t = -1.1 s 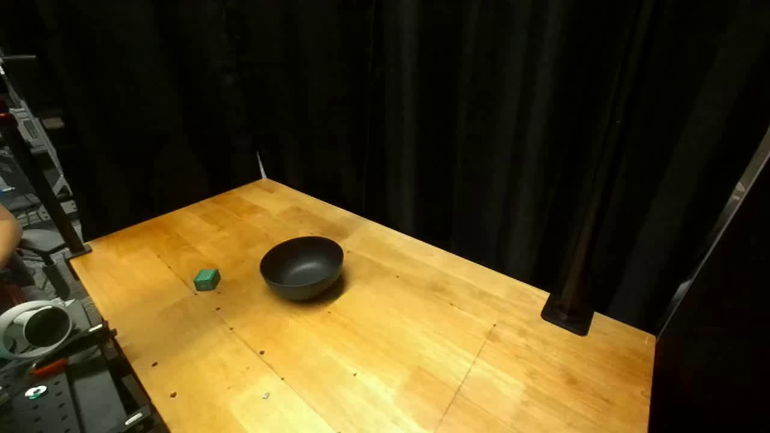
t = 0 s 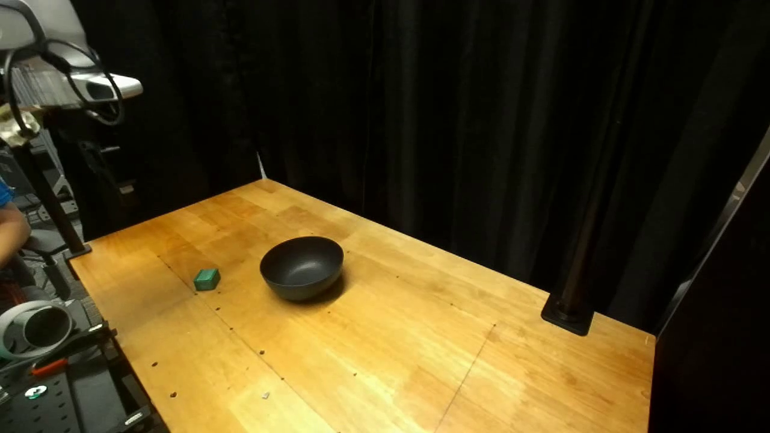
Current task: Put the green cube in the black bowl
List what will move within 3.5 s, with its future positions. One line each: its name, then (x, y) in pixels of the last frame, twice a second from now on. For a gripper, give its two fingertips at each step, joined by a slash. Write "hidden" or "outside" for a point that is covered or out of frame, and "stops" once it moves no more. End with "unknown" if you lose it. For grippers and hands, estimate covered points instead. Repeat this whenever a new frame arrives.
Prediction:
green cube: (207, 280) (207, 280) (207, 280) (207, 280) (203, 282) (192, 286) (186, 259) (235, 227)
gripper: (134, 203)/(117, 192) (160, 245)/(145, 229) (202, 261)/(189, 245) (223, 275)/(213, 259) (220, 288)/(214, 274) (207, 292)/(206, 283) (202, 266)/(204, 258) (247, 232)/(250, 224)

